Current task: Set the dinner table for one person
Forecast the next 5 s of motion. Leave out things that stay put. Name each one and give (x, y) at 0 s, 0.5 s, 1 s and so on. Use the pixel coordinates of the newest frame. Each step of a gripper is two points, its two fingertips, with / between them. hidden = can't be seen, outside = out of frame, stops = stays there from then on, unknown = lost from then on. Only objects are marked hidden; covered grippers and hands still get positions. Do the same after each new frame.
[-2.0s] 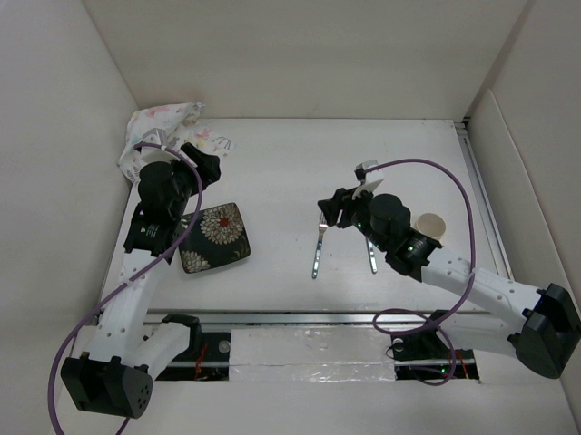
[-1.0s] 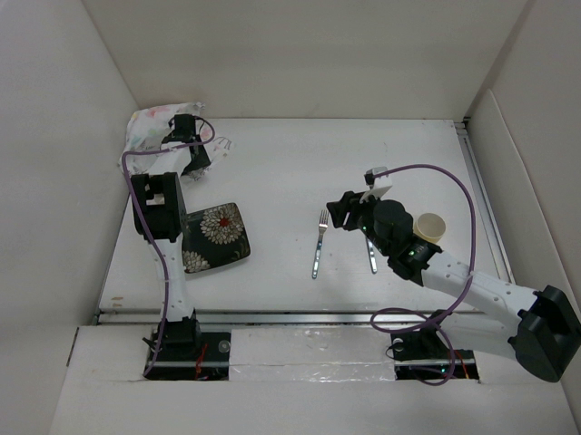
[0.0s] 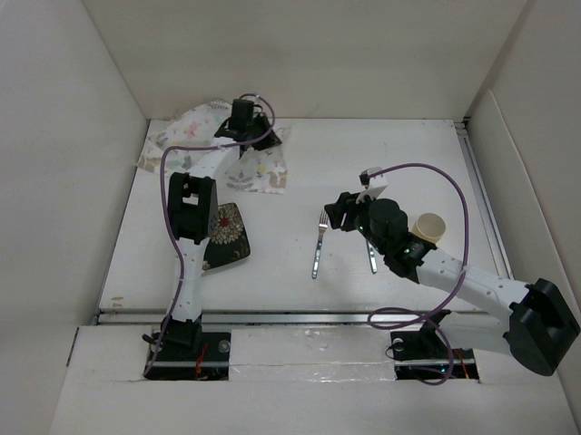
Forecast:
animal-print cloth placemat: (216, 152) (258, 160) (259, 160) (259, 160) (259, 160) (259, 160) (260, 160) (262, 160) stops
robot's left gripper: (279, 142)/(282, 141) (303, 151)/(313, 147) (189, 151)/(194, 145) (168, 203)/(174, 196) (161, 206)/(170, 196) (166, 200)/(173, 192) (170, 195)/(171, 193) (167, 198)/(174, 191) (171, 198)/(176, 193) (167, 194)/(169, 193) (168, 184)/(170, 182)
robot's right gripper: (325, 205)/(339, 202) (329, 206)/(329, 206) (330, 194)/(341, 196) (327, 198)/(337, 199) (329, 200)/(334, 201) (329, 196)/(335, 198) (334, 195)/(334, 195) (340, 191)/(340, 191) (338, 189)/(338, 189) (338, 192)/(338, 192) (340, 177)/(340, 177)

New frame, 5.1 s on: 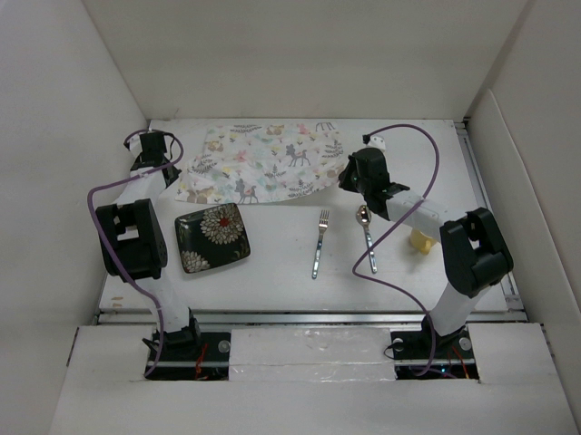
animal-print cloth placemat: (265, 163) (273, 169) (276, 170) (276, 169) (273, 160) (299, 137) (301, 159) (302, 116) (303, 150) (304, 163) (305, 170)
robot's left gripper: (168, 180)/(170, 178) (181, 163)/(187, 158) (187, 202)/(198, 197) (190, 196)/(192, 195) (191, 158)/(194, 157) (163, 74)/(165, 72) (201, 101)/(203, 99) (204, 117)/(206, 116) (217, 176)/(219, 175) (220, 188)/(225, 183) (216, 171)/(224, 163)
robot's right gripper: (340, 175)/(340, 175) (344, 165)/(344, 165) (343, 175)/(343, 175) (342, 177)/(342, 177) (342, 157)/(342, 157) (420, 94)/(420, 94) (396, 97)/(396, 97) (406, 104)/(406, 104) (392, 161)/(392, 161) (393, 177)/(396, 179) (389, 169)/(389, 169)

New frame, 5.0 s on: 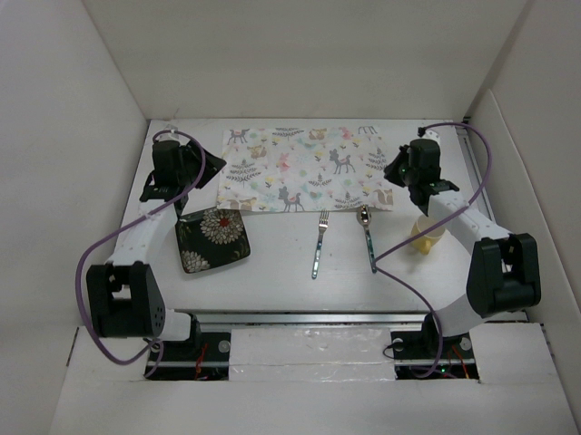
black floral square plate: (212, 237) (212, 237) (212, 238) (208, 245) (221, 255) (281, 179) (299, 167) (305, 164) stops
robot's left gripper: (216, 169)/(224, 161) (206, 175)/(213, 173) (217, 184)/(225, 183) (218, 185)/(226, 183) (213, 182)/(222, 180) (216, 183)/(225, 181) (216, 182)/(225, 181) (217, 182)/(226, 181) (219, 184)/(227, 183) (254, 187)/(262, 186) (297, 227)/(311, 230)
robot's right gripper: (384, 169)/(384, 169) (268, 231)/(280, 229) (239, 232)/(250, 233) (234, 245)/(234, 245) (240, 250)/(240, 250) (309, 168)/(309, 168) (323, 170)/(323, 170) (328, 167)/(328, 167) (324, 163)/(333, 168) (353, 145)/(353, 145) (377, 180)/(377, 180)

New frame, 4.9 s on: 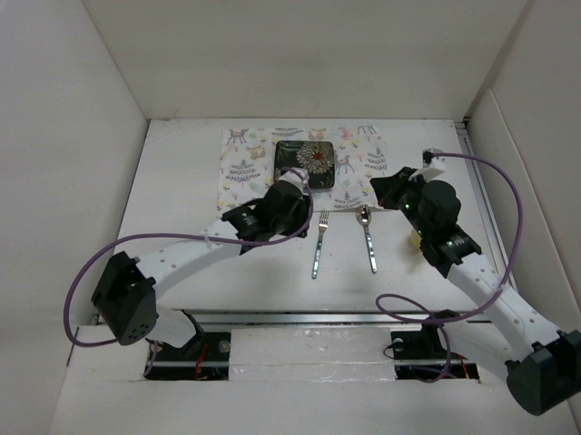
teal-handled fork: (320, 244) (320, 244) (315, 238) (290, 206) (255, 164) (249, 170) (252, 175) stops
robot's left gripper: (294, 221)/(307, 224) (306, 246)/(320, 249) (319, 242)/(323, 243) (273, 182)/(277, 182) (253, 165)/(257, 164) (248, 170)/(252, 170) (247, 176)/(257, 175) (258, 143)/(275, 142) (245, 183)/(262, 189) (206, 202)/(224, 214) (209, 205)/(228, 214)
robot's right gripper: (371, 179)/(371, 179) (395, 218)/(395, 218) (392, 220)/(392, 220) (380, 216)/(380, 216) (377, 216)/(377, 216) (373, 219)/(373, 219) (371, 221)/(376, 222) (367, 236)/(380, 239) (363, 236)/(373, 239) (361, 240)/(366, 240) (362, 257)/(363, 258)

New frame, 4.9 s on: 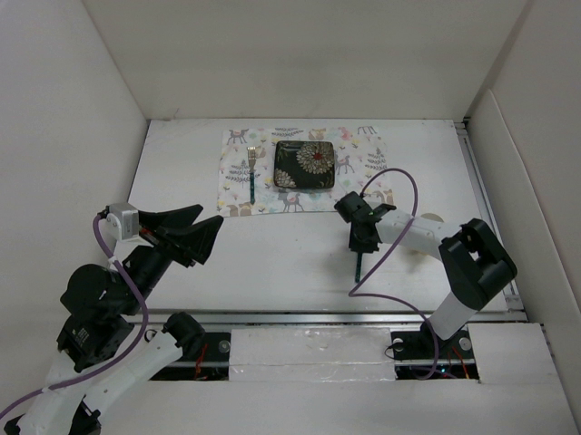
teal-handled spoon: (361, 247) (352, 194) (347, 170) stops
yellow mug: (428, 233) (428, 233) (428, 233) (428, 233) (428, 233) (428, 233) (427, 233) (425, 207) (397, 148) (377, 129) (368, 131)
robot's left gripper: (203, 204)/(222, 214) (228, 207)/(248, 214) (226, 203)/(247, 208) (226, 203)/(248, 208) (227, 203)/(248, 208) (227, 203)/(249, 209) (227, 204)/(248, 209) (227, 204)/(248, 210) stops
robot's right gripper: (360, 250)/(361, 250) (355, 196)/(356, 196) (349, 166)/(350, 166) (350, 172)/(351, 172) (350, 159)/(362, 159) (403, 192)/(411, 195) (414, 211)/(426, 217) (420, 202)/(420, 202) (391, 124)/(391, 124) (370, 122)/(370, 122) (363, 123)/(363, 123)

